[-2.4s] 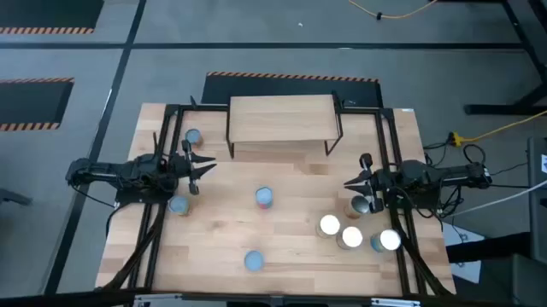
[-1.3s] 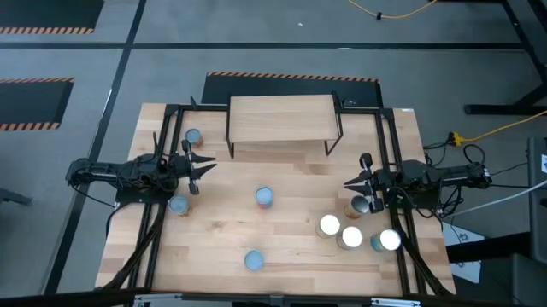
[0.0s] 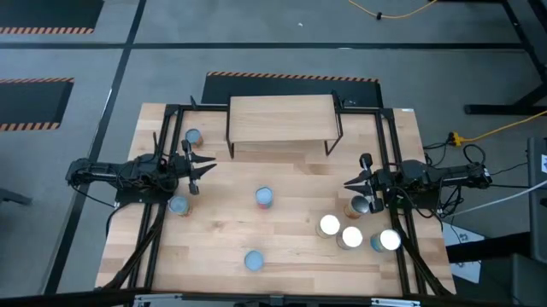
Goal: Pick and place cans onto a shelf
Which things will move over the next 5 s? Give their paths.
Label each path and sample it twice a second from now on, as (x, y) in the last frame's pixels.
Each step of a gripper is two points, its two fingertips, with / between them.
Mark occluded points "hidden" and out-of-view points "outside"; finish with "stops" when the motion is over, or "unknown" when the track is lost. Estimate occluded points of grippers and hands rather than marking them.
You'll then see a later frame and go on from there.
robot's left gripper: (216, 160)/(217, 164) (213, 153)/(215, 158) (211, 146)/(214, 155) (209, 143)/(214, 152) (209, 143)/(213, 153) (205, 138)/(209, 148) (209, 129)/(215, 139) (216, 112)/(223, 121) (213, 106)/(220, 113) (209, 112)/(216, 118) (203, 123)/(210, 129)

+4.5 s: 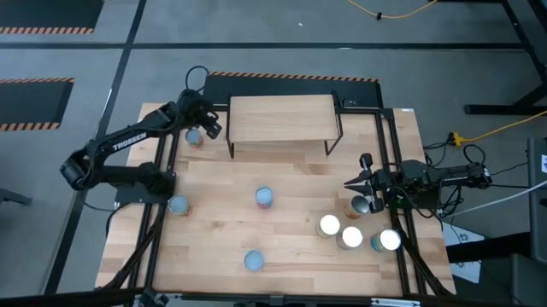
can with orange and green label: (195, 138) (195, 138) (195, 138) (195, 138) (195, 138) (195, 138) (195, 138) (195, 138) (195, 138) (194, 133) (195, 125)
robot's left gripper: (209, 112)/(216, 118) (203, 123)/(210, 129) (197, 123)/(204, 129) (187, 127)/(195, 133) (186, 128)/(194, 133) (187, 131)/(194, 136) (189, 133)/(193, 136) (191, 134)/(191, 135) (191, 134)/(191, 134) (191, 129)/(191, 129) (188, 121)/(188, 121)

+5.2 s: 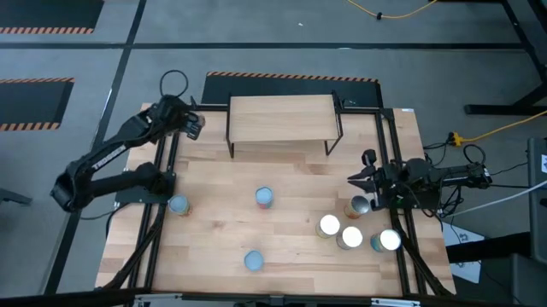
can with orange and green label: (196, 122) (208, 115) (220, 109) (244, 107) (271, 106) (285, 111) (295, 118) (303, 124) stops
robot's left gripper: (186, 117)/(186, 117) (190, 109)/(190, 109) (209, 103)/(209, 103) (235, 104)/(235, 104) (262, 100)/(262, 100) (287, 102)/(287, 102) (295, 115)/(295, 115) stops
robot's right gripper: (348, 181)/(348, 178) (349, 171)/(348, 168) (348, 170)/(348, 168) (348, 170)/(348, 168) (348, 170)/(348, 168) (348, 171)/(348, 168) (348, 171)/(347, 168) (352, 161)/(352, 158) (352, 154)/(353, 152) (353, 156)/(356, 146) (352, 144)/(357, 133)

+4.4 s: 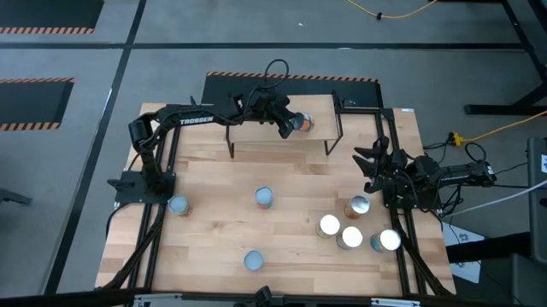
can with orange and green label: (303, 123) (303, 123) (303, 123) (306, 114) (309, 102) (313, 83) (322, 72) (314, 88) (307, 98) (303, 101) (302, 103)
robot's left gripper: (295, 115)/(295, 115) (295, 115)/(295, 115) (295, 115)/(295, 115) (294, 114)/(294, 114) (300, 101)/(300, 101) (302, 74)/(302, 74) (311, 66)/(311, 66) (305, 82)/(305, 82) (299, 91)/(299, 91) stops
robot's right gripper: (353, 155)/(355, 148) (355, 148)/(358, 137) (343, 127)/(352, 117) (331, 118)/(339, 109) (329, 109)/(337, 100) (339, 92)/(349, 83) (342, 88)/(352, 79) (338, 99)/(346, 90) (326, 104)/(334, 95) stops

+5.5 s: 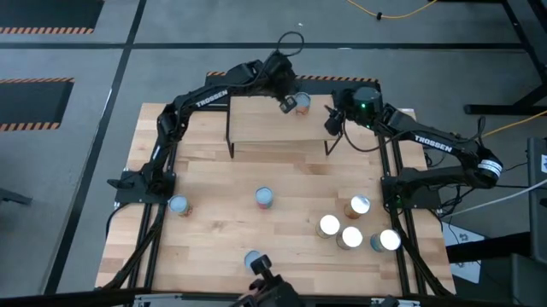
can with orange and green label: (302, 103) (302, 103) (307, 104) (315, 106) (319, 107) (319, 106) (319, 104) stops
robot's left gripper: (288, 91)/(288, 91) (280, 104)/(280, 104) (298, 102)/(298, 102) (314, 101)/(314, 101) (312, 91)/(312, 91) (286, 104)/(286, 104) (278, 127)/(278, 127) (278, 129)/(278, 129) (278, 130)/(278, 131) (266, 167)/(266, 168) (251, 211)/(254, 216)
robot's right gripper: (325, 105)/(333, 96) (340, 103)/(348, 94) (342, 104)/(350, 94) (342, 104)/(350, 95) (335, 114)/(340, 103) (323, 126)/(327, 116) (310, 130)/(314, 120) (313, 119)/(318, 109) (313, 116)/(318, 107) (316, 134)/(317, 123) (319, 145)/(319, 133)

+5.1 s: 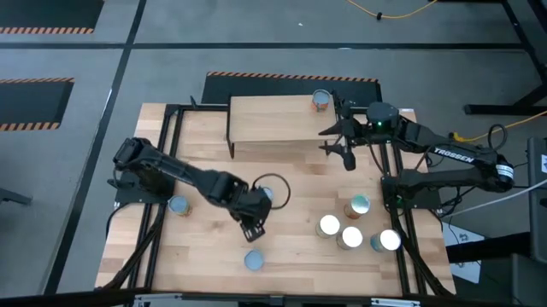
can with blue-grey lid: (254, 260) (254, 260) (254, 260) (254, 260) (254, 260) (254, 260) (256, 259) (290, 224) (315, 150) (305, 123) (292, 119)
robot's left gripper: (252, 219)/(255, 224) (246, 237)/(249, 243) (246, 246)/(249, 252) (248, 249)/(252, 254) (247, 248)/(251, 253) (250, 248)/(251, 250) (255, 247)/(256, 247) (296, 220)/(296, 221) (315, 138)/(315, 138) (294, 105)/(294, 106) (288, 114)/(289, 114)
robot's right gripper: (319, 147)/(319, 135) (320, 159)/(319, 146) (320, 160)/(318, 148) (320, 161)/(318, 148) (321, 161)/(319, 148) (321, 161)/(319, 148) (322, 160)/(320, 148) (334, 142)/(336, 129) (340, 134)/(343, 121) stops

